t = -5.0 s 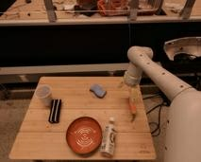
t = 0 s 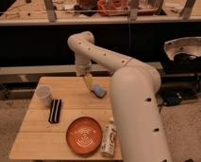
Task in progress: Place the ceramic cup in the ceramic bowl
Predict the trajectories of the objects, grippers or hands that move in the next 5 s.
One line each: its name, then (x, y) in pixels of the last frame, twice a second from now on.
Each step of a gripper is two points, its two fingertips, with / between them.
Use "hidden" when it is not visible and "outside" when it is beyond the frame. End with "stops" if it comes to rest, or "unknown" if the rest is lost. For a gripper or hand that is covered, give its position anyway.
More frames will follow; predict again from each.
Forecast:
robot's right gripper: (90, 91)/(79, 80) (88, 91)/(77, 79) (86, 90)/(75, 78) (83, 88)/(74, 76) (81, 87)/(72, 74) (79, 85)/(70, 72) (75, 84)/(67, 70) (71, 82)/(63, 68) (68, 82)/(61, 67) (65, 82)/(60, 67) (62, 83)/(58, 67)

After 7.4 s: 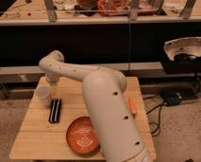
robot's right gripper: (54, 95)/(51, 79) (53, 94)/(51, 77) (54, 92)/(52, 75) (51, 88)/(50, 71) (49, 86)/(48, 69) (44, 86)/(43, 70) (41, 89)/(39, 72) (41, 91)/(39, 75) (42, 93)/(39, 76) (42, 93)/(40, 77) (42, 92)/(40, 79)

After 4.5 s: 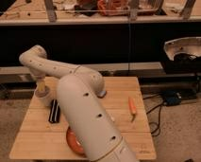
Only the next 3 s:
translucent white cup: (44, 95) (44, 95) (42, 92) (42, 92) (44, 91) (46, 90) (47, 90)
robot's right gripper: (42, 93)/(40, 77) (42, 92)/(40, 79) (42, 89)/(40, 83) (41, 87)/(41, 85) (43, 86)/(42, 85) (44, 86)/(44, 84) (46, 86)/(46, 84)

